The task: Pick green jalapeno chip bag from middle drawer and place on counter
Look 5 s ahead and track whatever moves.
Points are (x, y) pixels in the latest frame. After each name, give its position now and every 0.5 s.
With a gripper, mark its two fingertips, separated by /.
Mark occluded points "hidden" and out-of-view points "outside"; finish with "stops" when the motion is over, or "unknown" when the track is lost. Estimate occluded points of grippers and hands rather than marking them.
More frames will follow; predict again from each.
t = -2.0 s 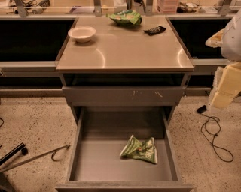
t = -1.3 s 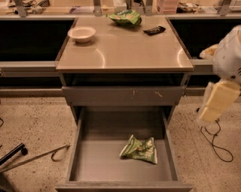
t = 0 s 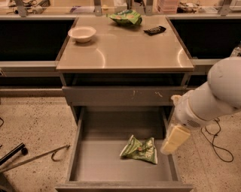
robot gripper with yellow fingers: (164, 152)/(172, 97) (146, 152)/(154, 113) (134, 152)/(143, 122) (129, 154)/(138, 129) (129, 158)/(138, 134) (128, 163)/(136, 140) (125, 171)/(134, 148) (123, 168)/(132, 145) (120, 165)/(130, 143) (119, 162)/(129, 142) (118, 162)/(128, 142)

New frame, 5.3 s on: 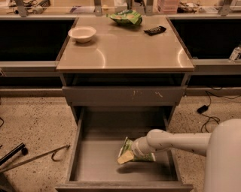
green jalapeno chip bag: (136, 151) (136, 151) (136, 150) (133, 149) (128, 141) (128, 141) (128, 135) (128, 109) (129, 89) (130, 72) (132, 56)
robot gripper with yellow fingers: (118, 162)/(128, 143) (117, 162)/(127, 143) (119, 159)/(125, 146) (120, 154)/(123, 148) (120, 141)/(122, 137) (120, 142)/(122, 138) (120, 136)/(122, 131) (120, 110)/(122, 105) (121, 90)/(123, 85) (122, 74)/(124, 68) (123, 57)/(125, 51)

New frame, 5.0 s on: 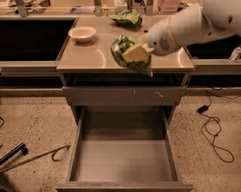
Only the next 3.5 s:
green jalapeno chip bag: (132, 56) (133, 18) (131, 7) (127, 13) (124, 28) (122, 40) (121, 46) (121, 46)
robot gripper with yellow fingers: (123, 57)/(125, 51) (124, 18)/(125, 13) (121, 4)/(122, 0) (117, 9)/(119, 5) (115, 25)/(117, 21) (113, 38)/(115, 33) (113, 44)/(114, 39) (112, 44)/(114, 38)

